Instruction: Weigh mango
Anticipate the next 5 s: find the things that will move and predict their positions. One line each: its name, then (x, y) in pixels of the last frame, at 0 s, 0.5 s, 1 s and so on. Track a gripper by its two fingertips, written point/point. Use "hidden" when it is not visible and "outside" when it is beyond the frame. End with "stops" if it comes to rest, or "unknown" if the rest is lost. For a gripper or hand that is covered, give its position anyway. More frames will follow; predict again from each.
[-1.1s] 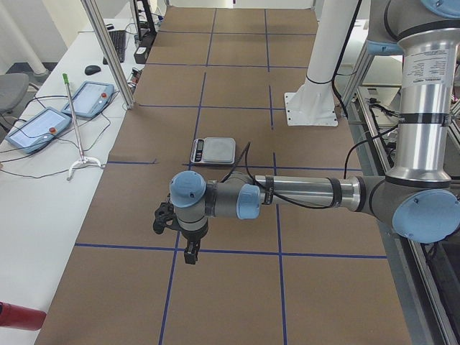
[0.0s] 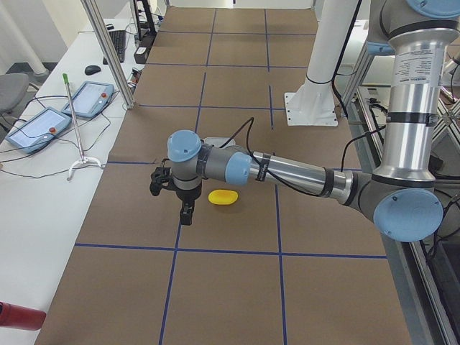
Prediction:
yellow mango: (223, 197) (223, 197) (223, 197) (223, 196) (222, 195) (222, 193) (218, 170) (214, 147) (215, 137) (220, 138) (221, 139)
black gripper: (185, 224)/(189, 210) (195, 213)/(198, 200) (205, 203)/(207, 191) (210, 203)/(212, 191) (215, 202)/(216, 190) (219, 201)/(220, 189) (215, 178)/(215, 165) (211, 154)/(210, 142) (213, 144)/(211, 133) (218, 145)/(215, 134) (218, 145)/(216, 134)

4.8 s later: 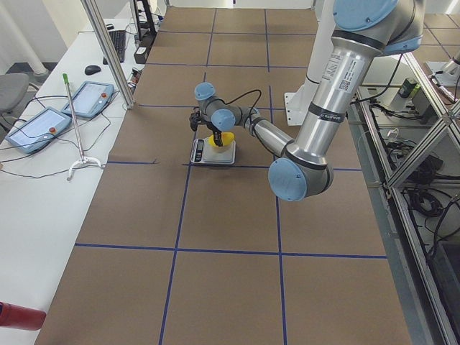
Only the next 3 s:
black gripper: (219, 146)/(217, 134) (215, 144)/(213, 132) (198, 163)/(202, 149) (180, 184)/(189, 168) (173, 210)/(185, 193) (182, 243)/(192, 226) (187, 259)/(196, 244)

